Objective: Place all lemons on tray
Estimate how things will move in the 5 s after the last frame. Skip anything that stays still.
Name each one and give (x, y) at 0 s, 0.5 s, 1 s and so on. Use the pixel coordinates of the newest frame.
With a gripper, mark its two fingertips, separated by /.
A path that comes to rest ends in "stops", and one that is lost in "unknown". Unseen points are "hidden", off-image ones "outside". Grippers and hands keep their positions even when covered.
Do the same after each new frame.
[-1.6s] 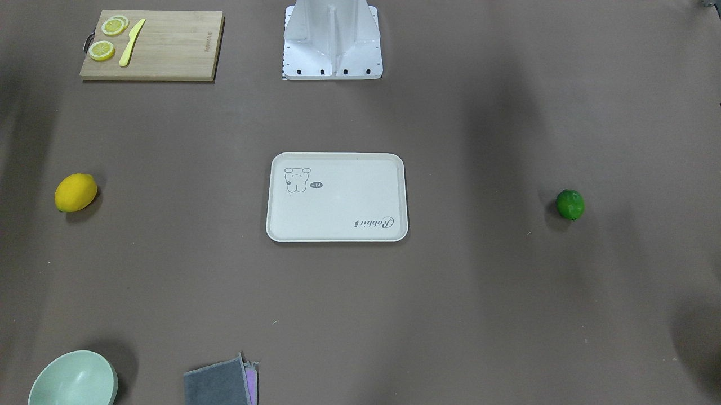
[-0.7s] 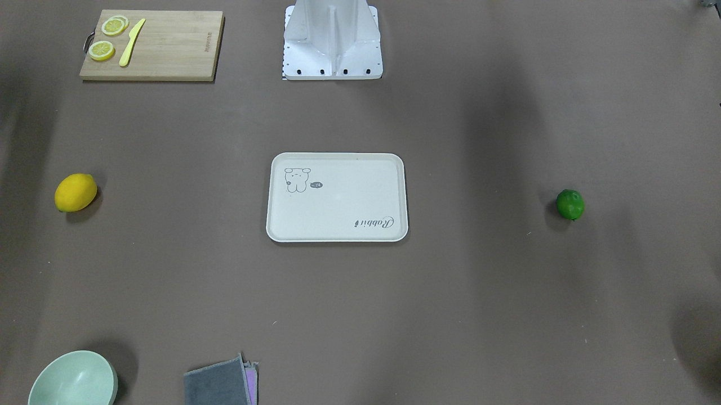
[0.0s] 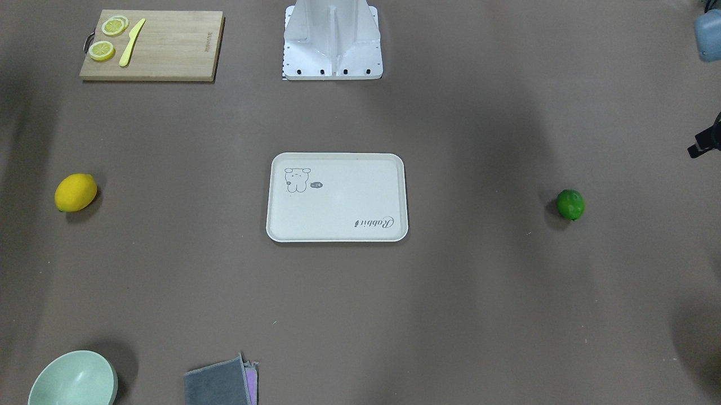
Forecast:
yellow lemon: (75, 192) (75, 192) (75, 192) (75, 192) (75, 192) (75, 192) (75, 192) (75, 192) (76, 192) (82, 192) (108, 194)
green lime: (570, 205) (570, 205) (570, 205) (570, 205) (570, 205) (570, 205) (570, 204) (573, 186) (561, 172) (485, 170) (414, 175)
robot's left gripper: outside/(692, 154) (675, 186)/(632, 190) (639, 201)/(597, 205) (606, 200)/(569, 205) (588, 198)/(554, 202) (585, 201)/(554, 204) (575, 201)/(556, 202) (575, 180)/(553, 181) (580, 166)/(554, 167) (507, 160)/(481, 164) (423, 170)/(401, 175)
robot's right gripper: outside outside outside (27, 205)/outside (58, 211)/(23, 194) (69, 211)/(34, 195) (78, 212)/(43, 196) (88, 208)/(53, 194) (96, 203)/(62, 188) (96, 199)/(72, 188) (122, 198)/(97, 190)

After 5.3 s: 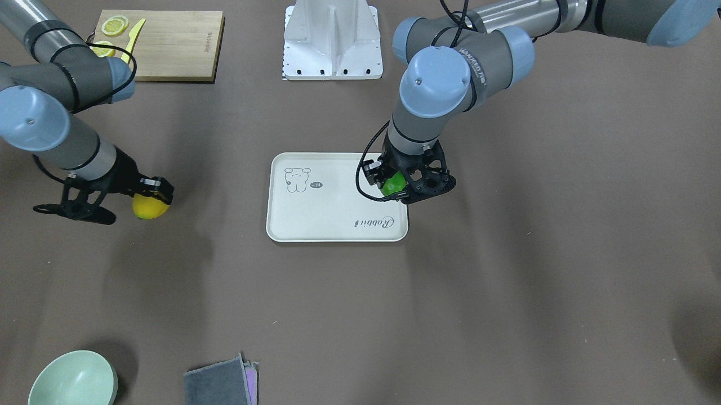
yellow lemon: (151, 201) (208, 192) (265, 183) (293, 189) (306, 193) stops
green lime: (393, 183) (384, 192) (374, 201) stops
robot's left gripper: (401, 178)/(380, 184) (383, 196)/(363, 202) (383, 200)/(363, 206) (396, 197)/(359, 208) (470, 202)/(428, 210) (570, 213)/(527, 214) (651, 204)/(609, 203) outside/(697, 170) outside outside outside
robot's right gripper: (166, 201)/(139, 197) (243, 188)/(216, 190) (282, 177)/(255, 183) (315, 186)/(288, 192) (323, 183)/(285, 191) (268, 201)/(224, 204) (158, 200)/(104, 202) outside outside outside outside

